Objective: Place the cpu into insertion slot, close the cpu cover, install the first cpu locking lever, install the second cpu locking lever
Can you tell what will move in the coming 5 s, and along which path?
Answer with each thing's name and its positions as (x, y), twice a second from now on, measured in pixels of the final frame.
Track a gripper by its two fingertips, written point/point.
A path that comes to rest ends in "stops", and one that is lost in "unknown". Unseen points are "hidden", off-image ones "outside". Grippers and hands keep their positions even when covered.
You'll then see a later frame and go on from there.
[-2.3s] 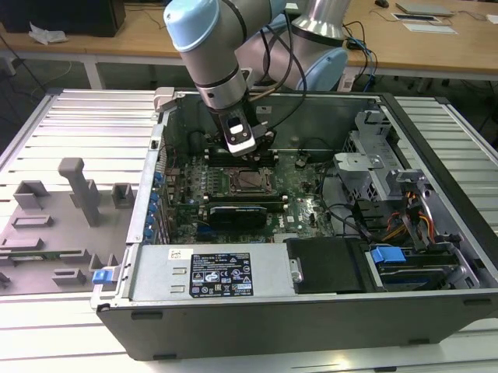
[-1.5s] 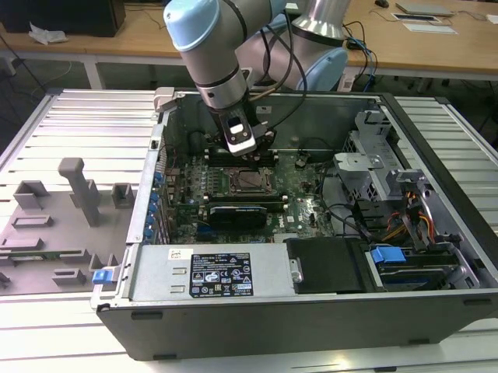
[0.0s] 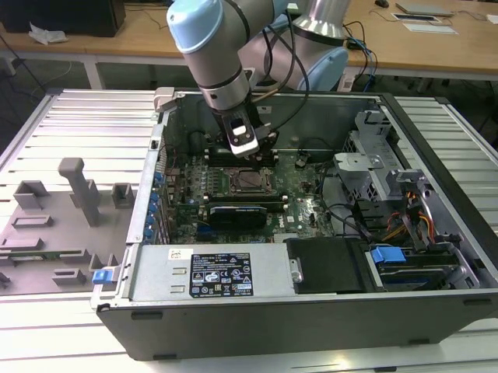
gripper: (258, 166)/(258, 166) (258, 164)/(258, 164) (259, 162)/(258, 162) (259, 157)/(259, 157) (259, 156)/(259, 156) (253, 158)/(253, 158) (246, 160)/(246, 160) (241, 161)/(240, 161) (241, 165)/(241, 165) (241, 172)/(241, 172) (242, 175)/(242, 175)

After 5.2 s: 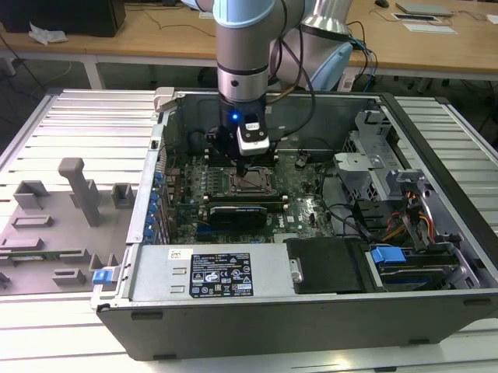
gripper: (242, 175)/(242, 175) (243, 175)/(243, 175) (248, 175)/(248, 175) (248, 175)/(248, 175) (249, 175)/(248, 175) (249, 174)/(248, 174) (249, 169)/(249, 169) stops

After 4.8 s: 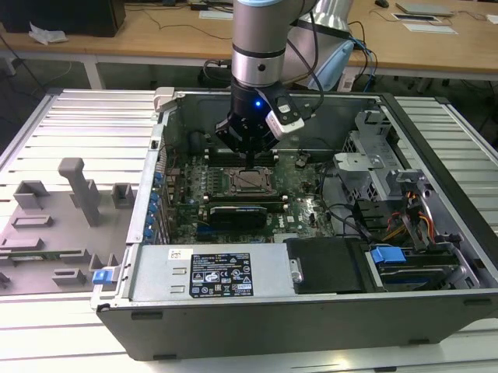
gripper: (249, 167)/(249, 167) (249, 169)/(249, 169) (250, 173)/(250, 173) (251, 177)/(250, 177) (251, 179)/(251, 179) (249, 183)/(249, 183) (247, 184)/(247, 184) (245, 185)/(245, 185) (243, 187)/(243, 187) stops

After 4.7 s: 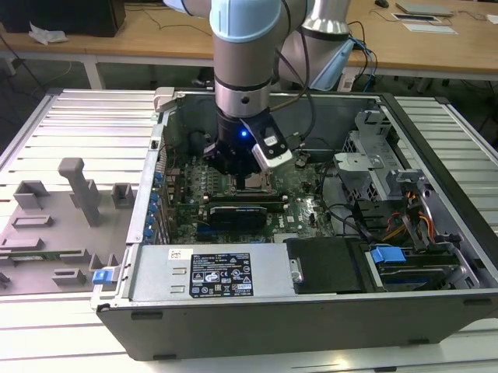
gripper: (240, 186)/(240, 186) (239, 187)/(239, 187) (236, 187)/(235, 187) (233, 190)/(233, 190) (232, 189)/(232, 189) (230, 189)/(229, 189) stops

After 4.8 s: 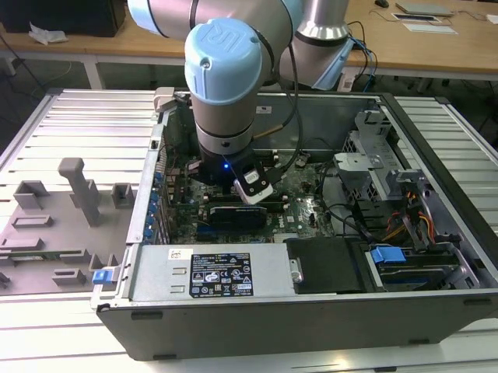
gripper: (227, 190)/(227, 190) (228, 191)/(227, 191) (228, 192)/(227, 192) (228, 191)/(227, 191) (228, 191)/(228, 191) (228, 192)/(228, 192) (228, 193)/(228, 193) (228, 192)/(228, 192) (230, 187)/(229, 187) (241, 186)/(241, 186) (248, 186)/(247, 186)

